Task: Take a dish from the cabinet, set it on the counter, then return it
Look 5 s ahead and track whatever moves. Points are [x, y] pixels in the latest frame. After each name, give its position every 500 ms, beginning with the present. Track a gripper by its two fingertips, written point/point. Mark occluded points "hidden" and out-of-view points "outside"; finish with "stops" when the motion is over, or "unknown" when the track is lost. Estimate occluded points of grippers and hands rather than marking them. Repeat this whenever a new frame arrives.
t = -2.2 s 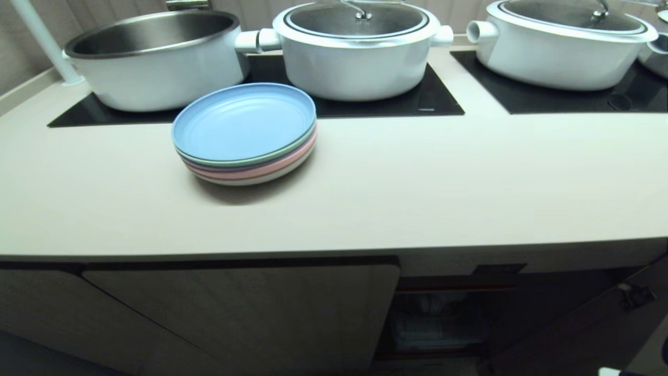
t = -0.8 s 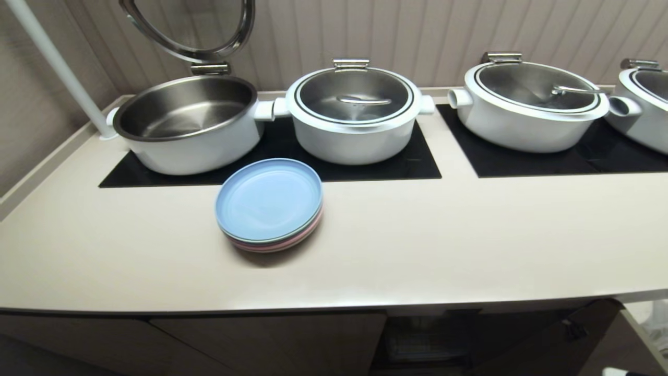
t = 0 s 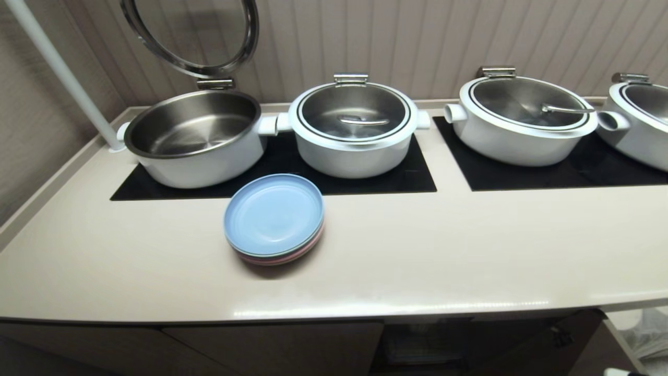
white bowl: hidden hidden hidden hidden hidden [521, 374] [509, 363] [489, 332] [466, 286] [452, 261] [454, 258]
robot's right gripper: outside outside outside outside outside outside [520, 362]/[522, 358] [510, 321]/[514, 320] [479, 276]/[482, 276] [474, 256]/[478, 256] [478, 256]/[481, 256]

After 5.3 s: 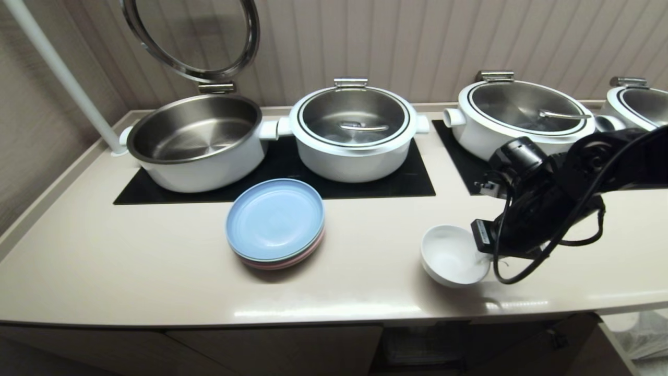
robot's right gripper: [477, 259]/[480, 259] [474, 262]/[477, 263] [471, 264]/[477, 264] [457, 260]/[489, 263] [449, 250]/[492, 254] [453, 246]/[501, 250] [476, 253]/[504, 255] [511, 239]/[513, 239] [535, 226]/[537, 226] [564, 224]/[566, 223] [620, 271]/[622, 270]

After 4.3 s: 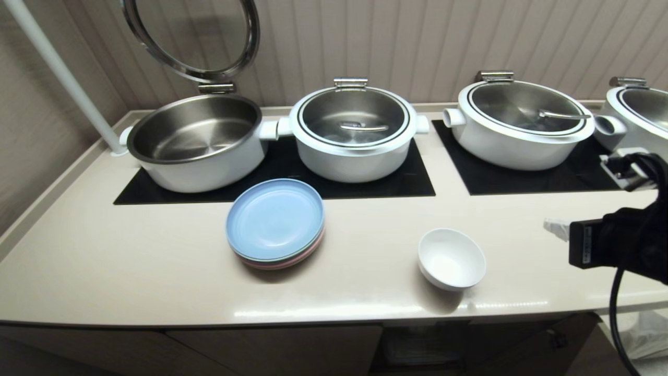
robot's right gripper: [548, 223]/[550, 222] [604, 246]/[606, 245] [649, 328]/[651, 328] outside outside outside outside outside outside outside outside

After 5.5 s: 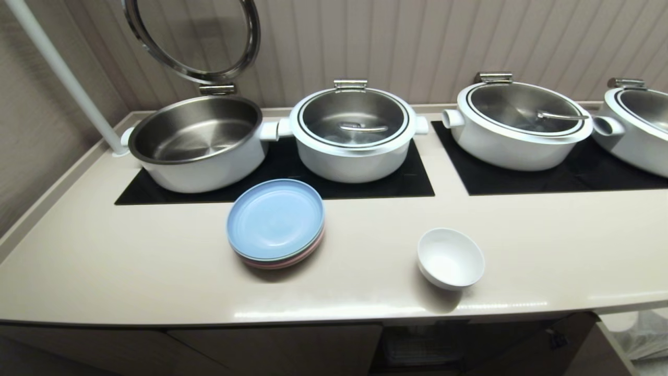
robot's right gripper: outside outside [661, 282]/[663, 282] [589, 257]/[591, 257] [528, 246]/[530, 245] [514, 246]/[518, 245] [492, 254]/[519, 242] [475, 259]/[510, 243] [454, 258]/[491, 240] [448, 268]/[485, 249] [448, 270]/[485, 251]

